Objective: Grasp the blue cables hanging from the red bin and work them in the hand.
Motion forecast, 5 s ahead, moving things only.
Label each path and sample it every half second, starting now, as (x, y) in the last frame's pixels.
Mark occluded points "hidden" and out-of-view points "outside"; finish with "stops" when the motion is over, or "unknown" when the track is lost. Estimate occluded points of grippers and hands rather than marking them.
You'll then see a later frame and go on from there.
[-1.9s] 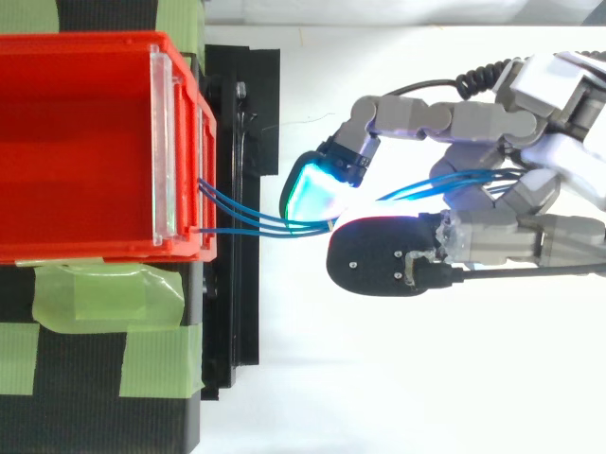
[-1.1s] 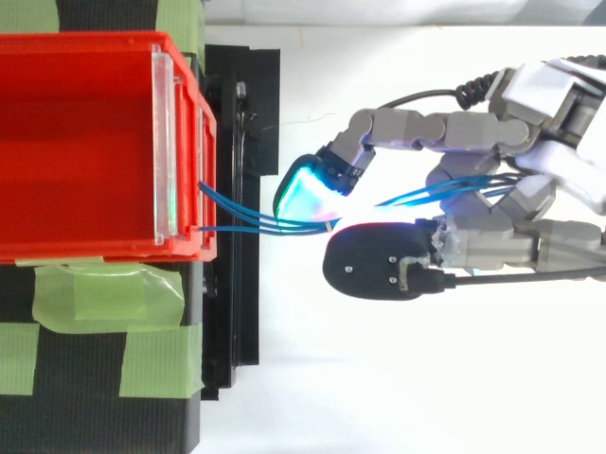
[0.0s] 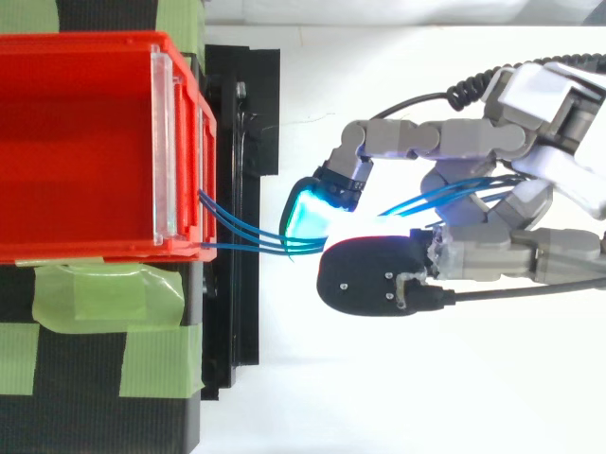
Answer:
blue cable bundle: (365, 224) (365, 218) (364, 207) (364, 211) (363, 227) (362, 243) (360, 230) (360, 227) (361, 226) (359, 189) (357, 178)
robot's hand: (352, 263) (353, 251) (348, 246) (348, 247) (347, 279) (358, 301) (348, 266) (349, 284) (357, 295) (354, 227) (338, 205)

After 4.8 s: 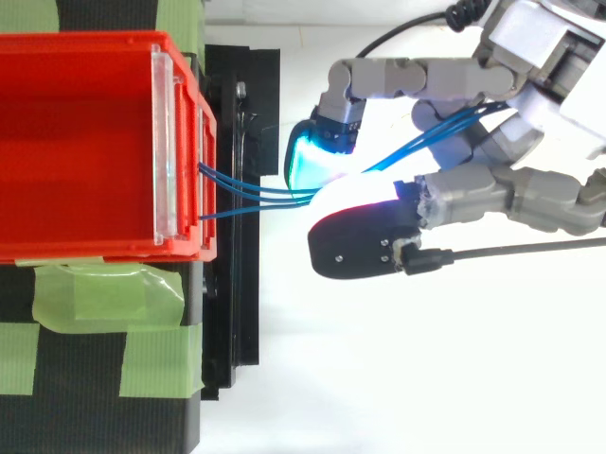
blue cable bundle: (357, 177) (356, 180) (355, 182) (354, 184) (355, 181) (355, 183) (355, 184) (356, 181) (357, 185) (358, 194) (357, 185)
robot's hand: (343, 208) (329, 211) (330, 215) (332, 214) (334, 212) (336, 216) (338, 215) (337, 216) (336, 212) (344, 226) (342, 216)

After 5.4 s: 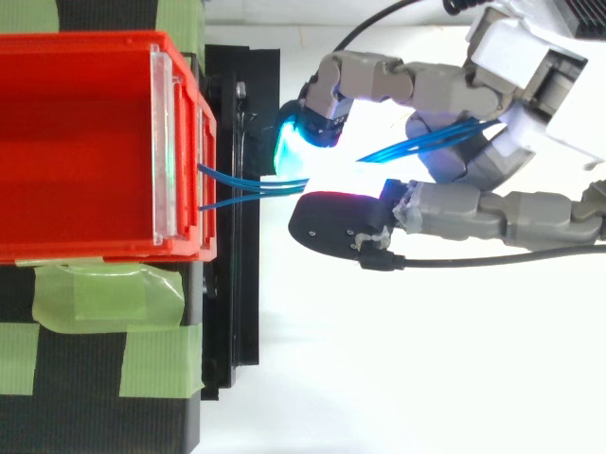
blue cable bundle: (354, 165) (354, 167) (354, 173) (354, 177) (354, 180) (354, 181) (356, 167) (358, 149) (358, 148) (356, 148) (355, 135)
robot's hand: (335, 194) (336, 192) (342, 201) (338, 223) (340, 232) (343, 234) (343, 215) (343, 183) (344, 183) (340, 186) (342, 155)

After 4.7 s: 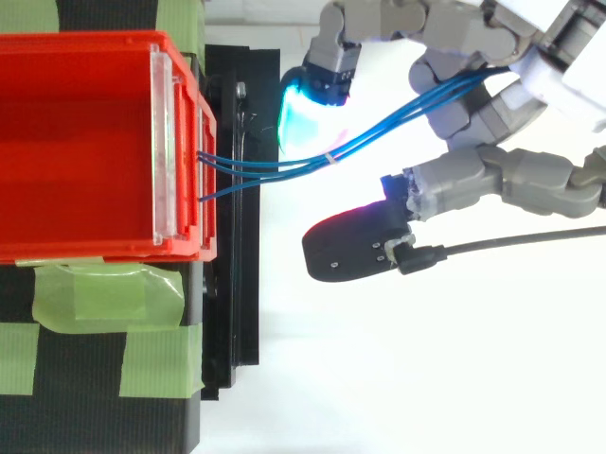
blue cable bundle: (355, 145) (356, 128) (357, 123) (358, 136) (359, 149) (360, 150) (359, 138) (359, 130) (359, 133) (360, 143) (361, 157)
robot's hand: (337, 185) (349, 150) (340, 123) (339, 130) (348, 184) (346, 186) (335, 164) (336, 151) (333, 153) (335, 171) (335, 171)

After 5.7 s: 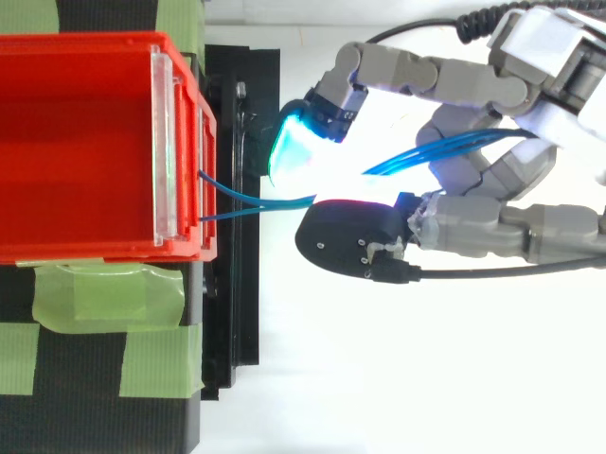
blue cable bundle: (364, 176) (365, 195) (365, 209) (365, 228) (365, 238) (365, 239) (365, 240) (365, 244) (365, 253) (365, 253) (363, 246)
robot's hand: (339, 203) (339, 223) (342, 235) (344, 254) (352, 266) (355, 266) (350, 260) (349, 271) (351, 282) (349, 278) (351, 267)

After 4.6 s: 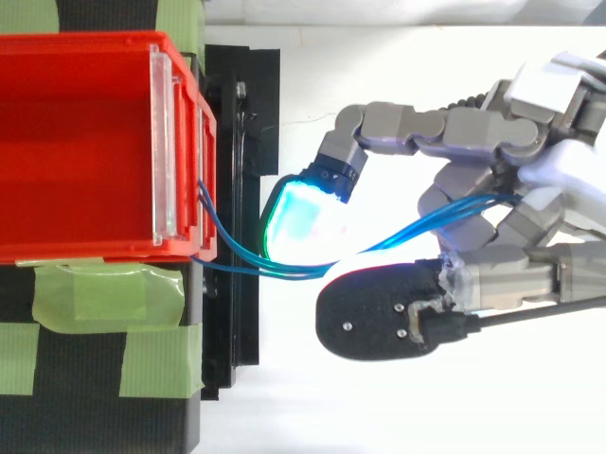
blue cable bundle: (365, 253) (363, 244) (363, 251) (360, 310) (357, 349) (355, 372) (356, 382) (361, 364) (364, 332) (366, 295) (365, 262)
robot's hand: (349, 278) (350, 268) (347, 277) (362, 306) (362, 376) (358, 380) (363, 393) (373, 395) (377, 383) (380, 307) (367, 276)

